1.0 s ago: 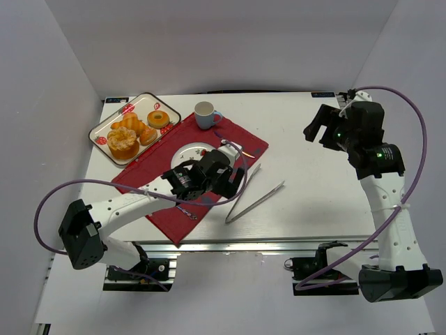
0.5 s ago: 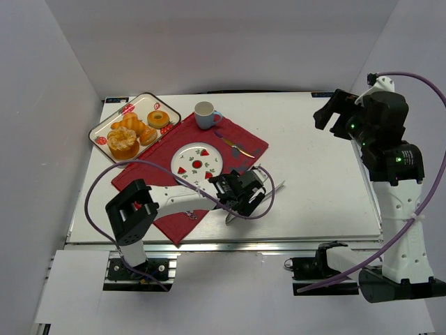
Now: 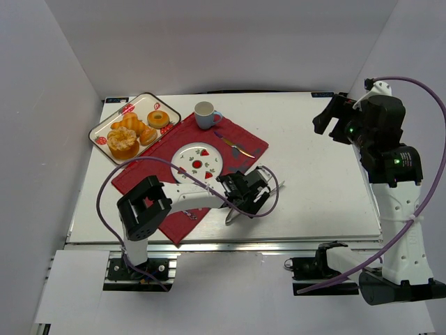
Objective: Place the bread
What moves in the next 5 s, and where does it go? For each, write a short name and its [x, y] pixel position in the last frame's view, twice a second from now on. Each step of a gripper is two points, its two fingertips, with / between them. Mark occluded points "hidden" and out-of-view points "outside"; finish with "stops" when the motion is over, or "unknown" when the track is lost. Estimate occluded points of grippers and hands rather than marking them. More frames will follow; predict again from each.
metal tongs: [252, 196] [252, 196] [247, 195] [256, 153] [183, 119] [147, 117] [146, 122] [149, 131] [149, 131] [149, 134] [146, 128]
robot's left gripper: [235, 196]/[252, 210] [236, 197]/[252, 209] [239, 196]/[250, 203] [247, 157]/[260, 162] [174, 128]/[189, 126] [139, 123]/[152, 118] [141, 132]/[154, 128] [144, 139]/[157, 135] [143, 139]/[156, 135] [147, 142]/[153, 140] [145, 136]/[151, 134]
robot's right gripper: [315, 119]/[341, 127] [314, 121]/[340, 128] [314, 122]/[339, 129] [311, 113]/[336, 121] [307, 101]/[330, 109] [298, 98]/[319, 106] [294, 98]/[315, 106] [293, 98]/[314, 106] [292, 98]/[313, 107] stops

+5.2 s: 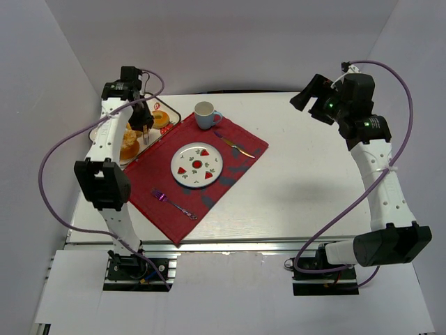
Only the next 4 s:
metal tongs: [145, 126] [183, 152] [184, 157] [184, 156] [217, 155] [255, 174] [256, 190] [256, 199] [256, 199]
small oval bread roll: [141, 126] [190, 143] [191, 157] [192, 168] [192, 167] hidden [192, 167] stops
robot's left gripper: [144, 130]/[150, 128] [178, 155]/[185, 154] [179, 168]/[190, 166] [175, 162]/[188, 160] [207, 152]/[218, 152] [252, 182]/[262, 187] [245, 197]/[258, 205] [245, 185]/[264, 197] [128, 132]/[153, 117]
robot's right gripper: [292, 100]/[312, 109] [295, 100]/[315, 109] [294, 109]/[314, 118] [295, 113]/[315, 122] [303, 107]/[322, 120] [316, 90]/[336, 105] [317, 97]/[338, 111] [318, 97]/[339, 111] [317, 89]/[340, 99]

